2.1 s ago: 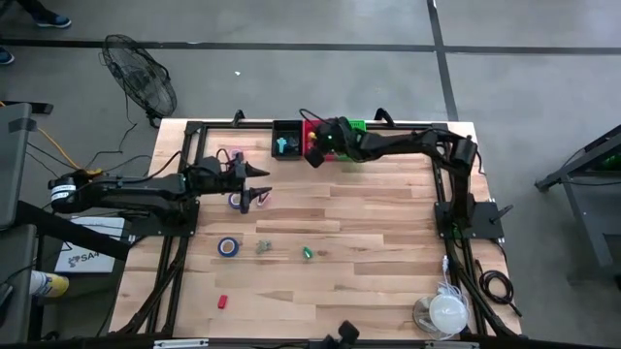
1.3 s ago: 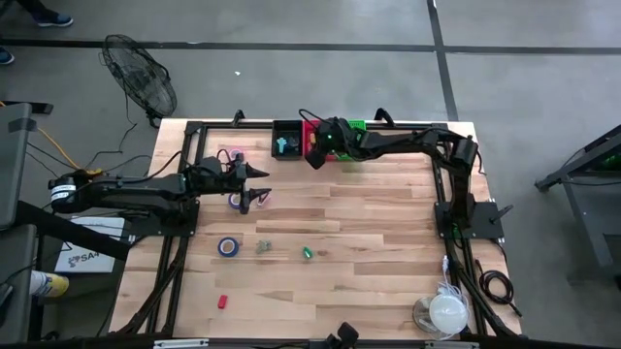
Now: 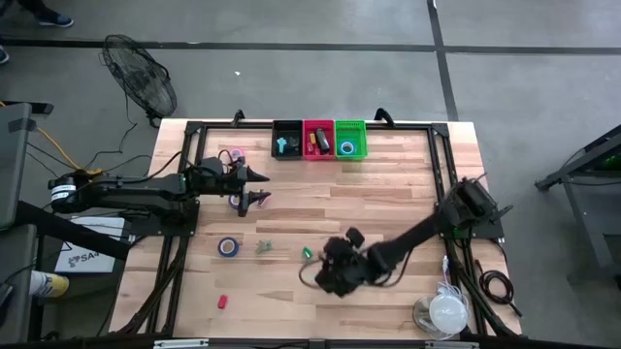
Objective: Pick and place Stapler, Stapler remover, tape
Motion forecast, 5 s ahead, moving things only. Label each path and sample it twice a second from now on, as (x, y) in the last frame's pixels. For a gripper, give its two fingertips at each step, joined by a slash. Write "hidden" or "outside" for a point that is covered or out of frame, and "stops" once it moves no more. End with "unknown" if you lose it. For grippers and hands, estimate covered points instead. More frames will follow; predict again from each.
small green stapler: (308, 253) (308, 253) (308, 253) (308, 253) (308, 253) (308, 253) (308, 252) (308, 251) (308, 218) (313, 161) hidden
robot's right gripper: (319, 256)/(325, 247) (314, 277)/(320, 268) (311, 274)/(317, 266) (310, 271)/(316, 262) (309, 266)/(318, 254) (308, 258)/(317, 246) (307, 254)/(315, 243) (309, 251)/(313, 246) (306, 225)/(308, 223) (314, 161)/(317, 159) (317, 144)/(319, 143)

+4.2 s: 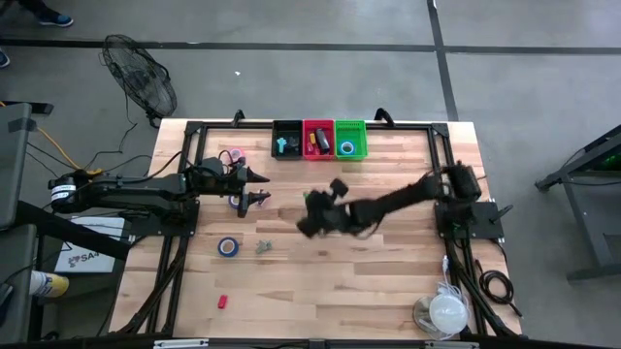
small green stapler: (308, 197) (317, 138) hidden hidden hidden (311, 150) stops
robot's left gripper: (269, 181)/(270, 194) (269, 181)/(270, 194) (269, 180)/(270, 194) (269, 180)/(270, 194) (269, 181)/(270, 194) (259, 169)/(265, 180) (247, 151)/(256, 161) (238, 150)/(248, 158) (235, 154)/(245, 161) (237, 160)/(245, 166) (242, 165)/(243, 167)
robot's right gripper: (308, 199)/(310, 196) (318, 149)/(321, 147) (316, 144)/(319, 143) (315, 143)/(322, 138) (314, 152)/(321, 146) (335, 164)/(342, 156) (339, 175)/(345, 166) stops

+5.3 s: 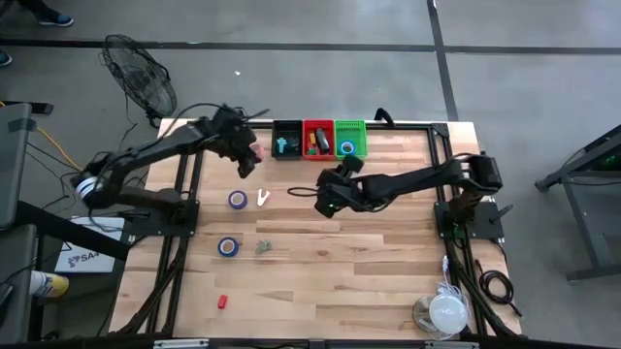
pink tape roll: (255, 152) (261, 168) (266, 178) (267, 177) (268, 175) (274, 168) (298, 151) (329, 135) hidden hidden hidden
robot's left gripper: (259, 158)/(260, 160) (260, 175)/(259, 177) (264, 185)/(263, 188) (265, 185)/(264, 187) (267, 184)/(266, 187) (274, 176)/(270, 184) (270, 150)/(271, 158) (265, 151)/(267, 159) stops
robot's right gripper: (324, 180)/(330, 171) (288, 178)/(293, 168) (274, 178)/(278, 166) (271, 176)/(275, 164) (272, 171)/(273, 168) (277, 165)/(277, 163) (301, 151)/(302, 150) (335, 126)/(336, 125) (349, 123)/(350, 122) (353, 127)/(354, 126) (352, 127)/(355, 125)

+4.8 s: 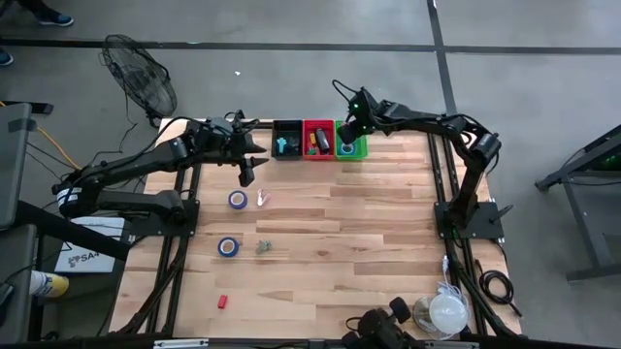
purple tape roll: (238, 200) (238, 200) (238, 200) (238, 200) (238, 200) (238, 200) hidden hidden (238, 200) hidden (266, 192)
robot's left gripper: (265, 151)/(267, 159) (263, 153)/(265, 161) (240, 165)/(244, 172) (247, 183)/(250, 189) (239, 189)/(244, 195) (239, 192)/(244, 198) (235, 198)/(241, 203) (239, 198)/(243, 204) (241, 198)/(245, 204) (236, 202)/(239, 206) (257, 199)/(257, 200)
robot's right gripper: (353, 127)/(356, 125) (352, 127)/(355, 125) (346, 127)/(349, 124) (335, 148)/(337, 144) (335, 153)/(337, 149) (335, 153)/(337, 149) (335, 153)/(337, 149) (335, 153)/(337, 149) (335, 153)/(338, 149) (336, 154)/(338, 150) (330, 156)/(333, 152)

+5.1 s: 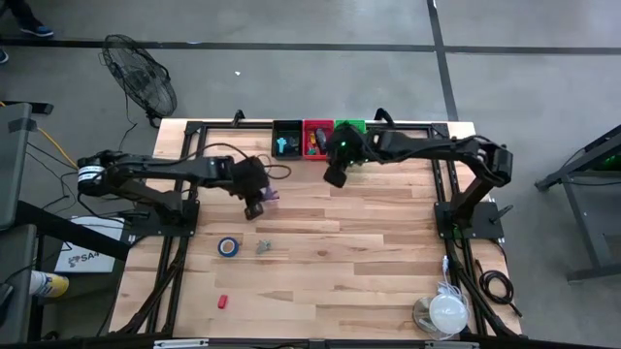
purple tape roll: (266, 192) (275, 185) (279, 186) (285, 186) (291, 186) (292, 187) (294, 189) (297, 185) (301, 176) (316, 157) (338, 131)
robot's left gripper: (264, 197)/(265, 199) (273, 192)/(273, 194) (277, 193)/(276, 195) (288, 194)/(287, 196) (288, 194)/(287, 196) (288, 195)/(287, 197) (291, 198)/(290, 200) (292, 196)/(290, 200) (293, 181)/(291, 190) (277, 164)/(279, 175) (272, 164)/(274, 174)
robot's right gripper: (325, 160)/(327, 156) (296, 178)/(297, 172) (301, 181)/(302, 175) (296, 184)/(297, 178) (297, 181)/(298, 175) (296, 182)/(298, 176) (296, 185)/(298, 176) (297, 180)/(297, 178) (300, 173)/(300, 172) (327, 144)/(328, 142) (352, 120)/(354, 119)

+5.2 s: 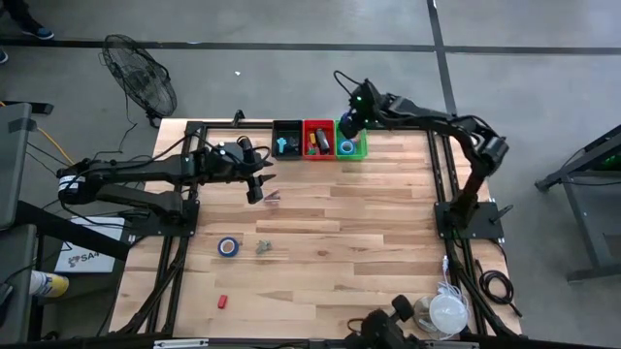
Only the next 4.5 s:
robot's left gripper: (272, 164)/(274, 174) (267, 168)/(270, 178) (263, 172)/(266, 181) (249, 180)/(253, 189) (235, 195)/(240, 202) (227, 215)/(233, 221) (222, 230)/(227, 237) (226, 233)/(231, 241) (223, 235)/(227, 243) (233, 231)/(234, 233)
robot's right gripper: (354, 119)/(355, 118) (356, 126)/(357, 125) (356, 129)/(359, 126) (353, 130)/(359, 126) (349, 121)/(355, 116) (336, 137)/(340, 129) (330, 145)/(334, 137) (331, 148)/(334, 140) (332, 150)/(335, 142) (331, 165)/(333, 157)

